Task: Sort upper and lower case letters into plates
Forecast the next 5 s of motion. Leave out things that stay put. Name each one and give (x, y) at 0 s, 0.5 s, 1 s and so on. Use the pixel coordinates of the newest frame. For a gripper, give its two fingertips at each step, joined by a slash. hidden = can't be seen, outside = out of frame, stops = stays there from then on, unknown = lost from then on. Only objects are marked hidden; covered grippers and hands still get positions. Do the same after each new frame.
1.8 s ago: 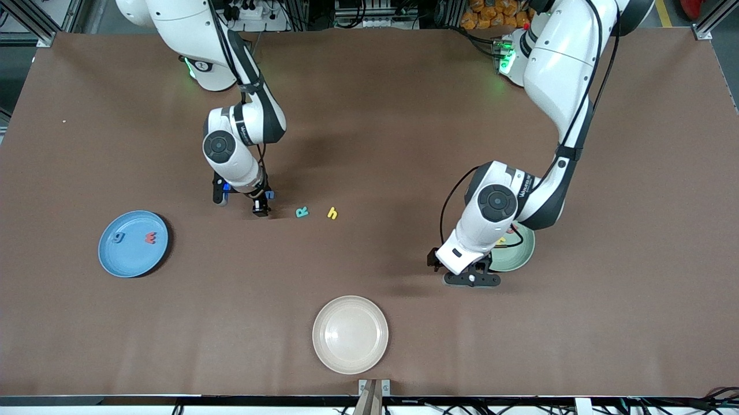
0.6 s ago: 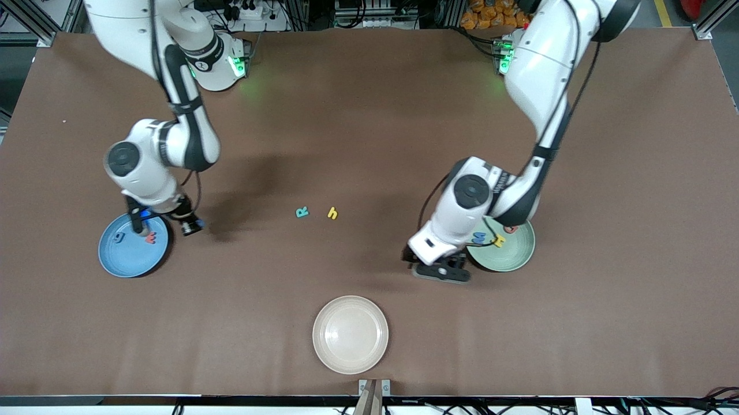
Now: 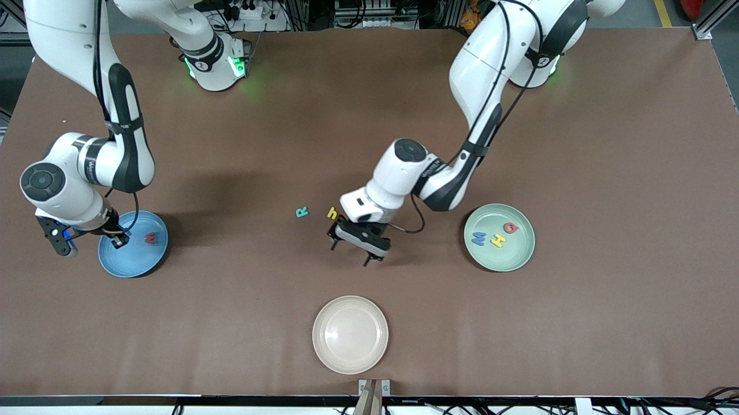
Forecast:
robot's left gripper: (332, 249)/(362, 264) (299, 222)/(325, 241) (293, 220)/(317, 239) (286, 205)/(307, 224) (292, 209)/(313, 228) (295, 215)/(311, 230) (294, 214)/(310, 228) (290, 208)/(305, 221) (290, 208)/(301, 218) (291, 209)/(298, 215) (296, 209)/(304, 215)
robot's right gripper: (122, 232)/(127, 239) (118, 229)/(129, 245) (114, 224)/(131, 249) (115, 224)/(132, 248) (115, 224)/(132, 248) (116, 224)/(133, 248) (116, 224)/(133, 248) (116, 224)/(133, 249) (115, 225)/(133, 249) (116, 225)/(134, 249) (128, 229)/(146, 253)

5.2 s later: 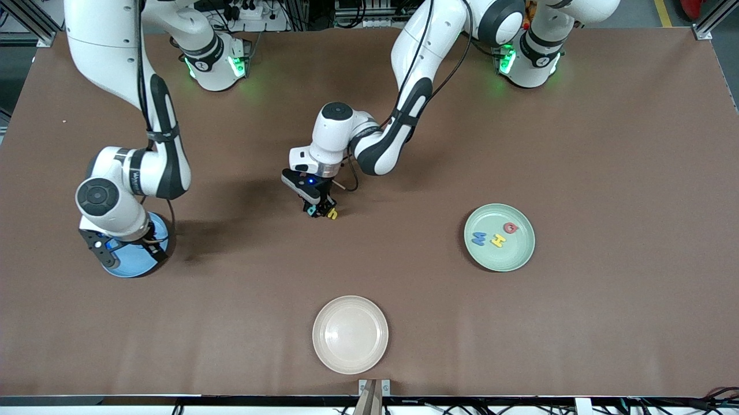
teal letter R: (312, 210) (321, 214) hidden hidden hidden hidden hidden (500, 219) stops
robot's left gripper: (306, 210)/(313, 216) (317, 214)/(324, 220) (331, 216)/(338, 223) (387, 237)/(393, 245) (452, 228)/(458, 237) (489, 216)/(495, 225) (490, 215)/(499, 231) (511, 231)/(537, 256) (534, 242)/(570, 255) (555, 219)/(594, 220) (627, 183)/(674, 180)
robot's right gripper: (145, 231)/(163, 255) (173, 234)/(188, 260) (185, 234)/(202, 259) (197, 234)/(214, 258) (272, 217)/(297, 233) (288, 220)/(314, 234) (313, 208)/(339, 217) (316, 208)/(342, 218) (320, 206)/(345, 218) (324, 205)/(349, 219) (327, 207)/(351, 221)

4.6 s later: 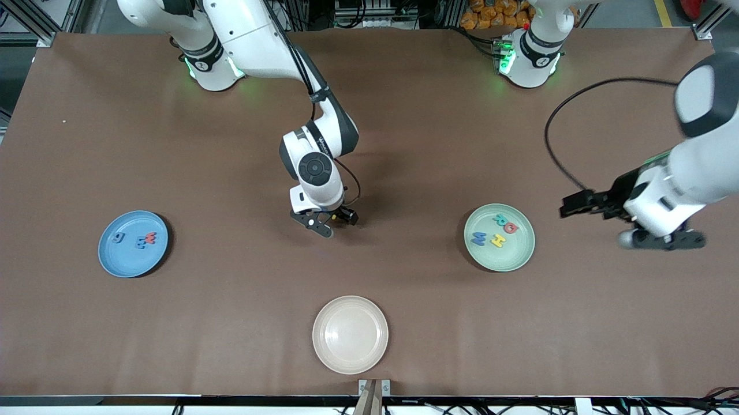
yellow letter h: (333, 213) (333, 213) (333, 213) (333, 214) (334, 217) hidden hidden hidden (128, 252) stops
robot's left gripper: (562, 215)/(602, 215) (631, 181)/(679, 177) (658, 177)/(706, 174) (635, 170)/(683, 167) (599, 167)/(646, 166) (603, 161)/(652, 166) (608, 160)/(658, 165) (602, 159)/(651, 165) (610, 160)/(659, 164) (612, 158)/(662, 162) (613, 150)/(662, 152)
robot's right gripper: (325, 206)/(349, 220) (327, 207)/(351, 221) (326, 206)/(350, 220) (329, 209)/(347, 220) (334, 212)/(341, 217) (297, 219)/(303, 224) (201, 242)/(208, 248) (120, 244)/(127, 249) (108, 237)/(127, 253) (98, 233)/(127, 248) (83, 222)/(111, 234)

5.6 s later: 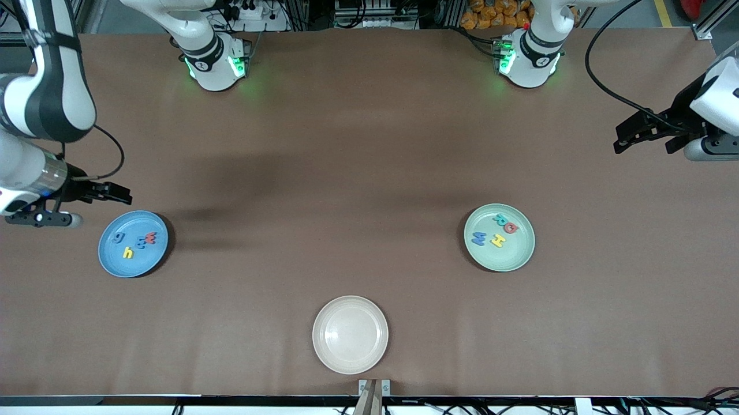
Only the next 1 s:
robot's right gripper: (95, 201)/(131, 202) (42, 189)/(84, 186) (10, 175)/(60, 168)

